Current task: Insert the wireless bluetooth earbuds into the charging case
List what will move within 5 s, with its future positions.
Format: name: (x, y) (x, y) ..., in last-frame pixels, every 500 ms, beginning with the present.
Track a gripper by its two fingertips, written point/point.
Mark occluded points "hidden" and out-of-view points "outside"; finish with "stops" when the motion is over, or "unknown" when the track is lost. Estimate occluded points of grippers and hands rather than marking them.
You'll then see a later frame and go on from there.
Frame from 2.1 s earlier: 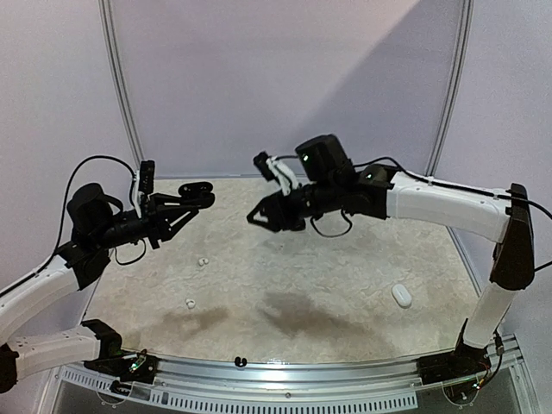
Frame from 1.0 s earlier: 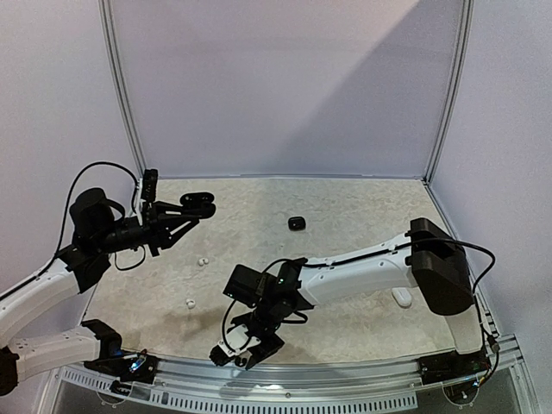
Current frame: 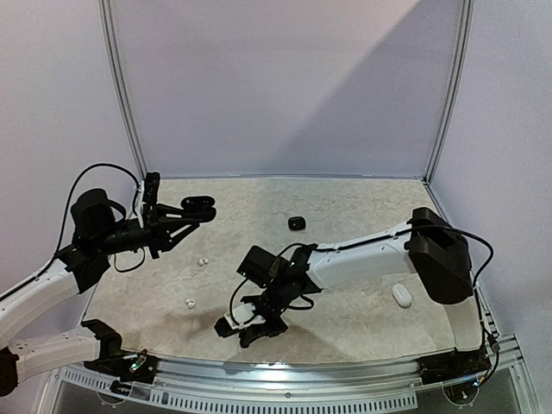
black earbud: (244, 342) (242, 330) (242, 329) hidden hidden hidden hidden hidden (289, 329) stops
robot's right gripper: (246, 340)/(243, 335) (278, 305)/(275, 298) (226, 309)/(227, 298) (216, 324)/(217, 319) (234, 327)/(235, 325) (253, 331)/(254, 329) (272, 335)/(273, 330) (284, 337)/(285, 332) (285, 308)/(292, 299) (287, 315)/(298, 313) (288, 326)/(296, 325)

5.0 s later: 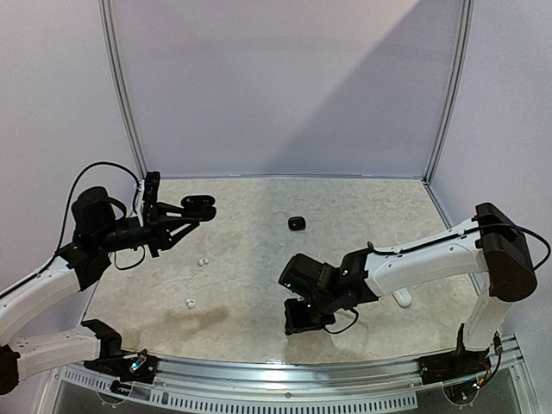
black oval charging case: (198, 208) (201, 219) (205, 245) (204, 263) (201, 271) stops
robot's left gripper: (195, 214)/(197, 221) (198, 222)/(199, 230) (205, 251)/(201, 261) (203, 265)/(198, 275) (200, 272)/(196, 283) stops
robot's right gripper: (287, 326)/(296, 325) (286, 329)/(294, 328) (287, 328)/(295, 327) (288, 322)/(297, 320) (290, 321)/(299, 318) (290, 321)/(299, 317) (291, 331)/(291, 305) (288, 336)/(285, 314) (286, 332)/(287, 320) (294, 307)/(299, 301) (298, 294)/(312, 291)

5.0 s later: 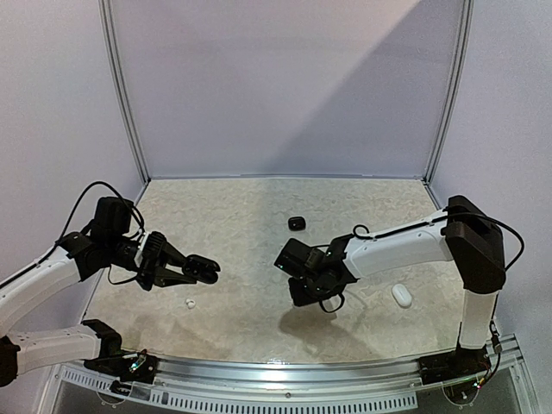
black oval charging case: (201, 269) (202, 268) (202, 267) (202, 267) (202, 266) (202, 266) (204, 258) (207, 249) (208, 242) stops
robot's left gripper: (199, 269)/(196, 280) (200, 267)/(196, 279) (200, 267)/(196, 278) (200, 266)/(197, 278) (200, 266)/(197, 277) (200, 266)/(197, 277) (200, 266)/(197, 277) (203, 252)/(202, 262) (205, 243)/(204, 253) stops
robot's right gripper: (299, 294)/(312, 291) (298, 292)/(315, 285) (305, 305)/(306, 292) (306, 306)/(304, 296) (304, 302)/(302, 294) (304, 292)/(303, 286) (308, 284)/(307, 282) (291, 252)/(292, 251) (238, 194)/(238, 193) (198, 229)/(198, 227) (201, 239)/(202, 238)

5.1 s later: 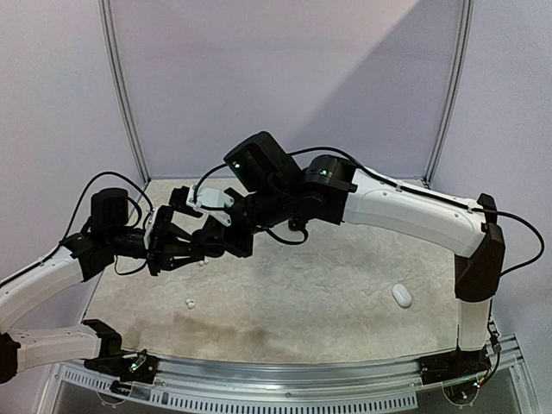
black oval charging case: (207, 243) (207, 246) (207, 247) (208, 241) (212, 224) (221, 227) (228, 230) stops
white oval charging case: (401, 295) (401, 295) (401, 295) (401, 295) (401, 295) (401, 295) (401, 295) (401, 295) (398, 295) (373, 288) (260, 251)
robot's left gripper: (205, 245)/(203, 256) (205, 247)/(204, 257) (205, 246)/(204, 256) (206, 243)/(205, 253) (208, 222)/(212, 224) (223, 224)/(228, 220) (217, 236)/(236, 219) (191, 193)/(214, 194) (186, 198)/(203, 213) (189, 204)/(193, 235) (204, 231)/(185, 277)
robot's right gripper: (201, 240)/(201, 239) (198, 247)/(199, 239) (198, 250)/(200, 233) (203, 192)/(217, 173) (312, 221)/(347, 219) (367, 253)/(401, 250) (375, 271)/(409, 266) (381, 286)/(412, 282) (385, 293)/(403, 291) (366, 281)/(379, 280) (234, 247)/(239, 237)

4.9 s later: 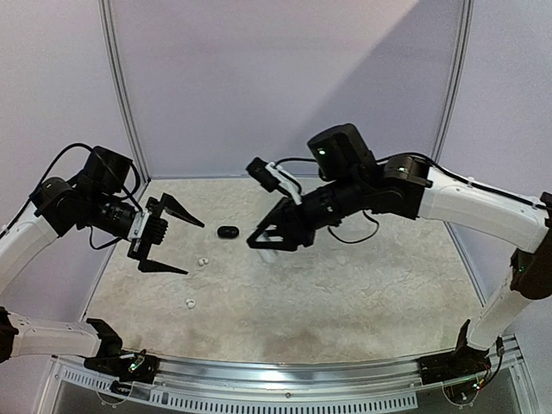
white oval charging case: (266, 248) (218, 277) (209, 274) (212, 278) (208, 279) (215, 255) (219, 243) (208, 233) (207, 220) (211, 210) (216, 209)
robot's left gripper: (203, 226)/(186, 272) (201, 253)/(182, 289) (211, 256)/(194, 287) (207, 273)/(200, 284) (204, 272)/(198, 284) (212, 243)/(210, 254) (214, 231)/(213, 239) (204, 228)/(203, 241) (200, 222)/(201, 232) (209, 213)/(210, 218) (213, 216)/(214, 220)
robot's right gripper: (250, 243)/(256, 234) (204, 277)/(207, 265) (195, 275)/(198, 263) (195, 281)/(198, 269) (203, 290)/(212, 261) (226, 259)/(240, 222) (222, 245)/(236, 219) (223, 251)/(242, 220) (262, 203)/(298, 183) (269, 177)/(302, 181) (219, 197)/(245, 202)

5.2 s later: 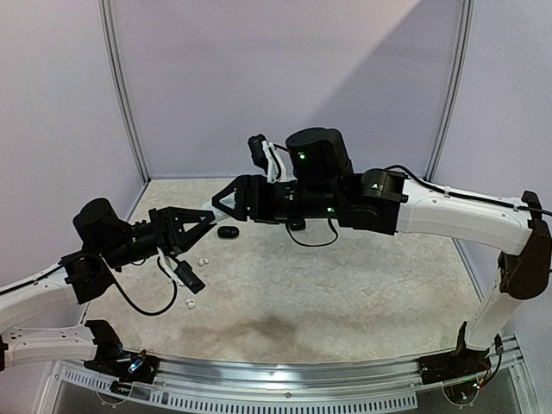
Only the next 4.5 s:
white oval charging case: (218, 209) (216, 208) (216, 208) (215, 209) (217, 202) (217, 184) (209, 175) (201, 167) (198, 160) (198, 162)
robot's left gripper: (213, 216)/(214, 220) (210, 214)/(212, 218) (212, 215)/(213, 219) (213, 215)/(215, 219) (205, 202)/(206, 229) (186, 208)/(188, 248) (198, 173)/(193, 193) (206, 162)/(202, 172) stops
robot's right gripper: (214, 201)/(235, 205) (217, 190)/(222, 193) (212, 197)/(220, 201) (208, 204)/(217, 208) (210, 208)/(213, 209) (226, 152)/(232, 150) (204, 152)/(208, 146) (201, 158)/(205, 151) stops

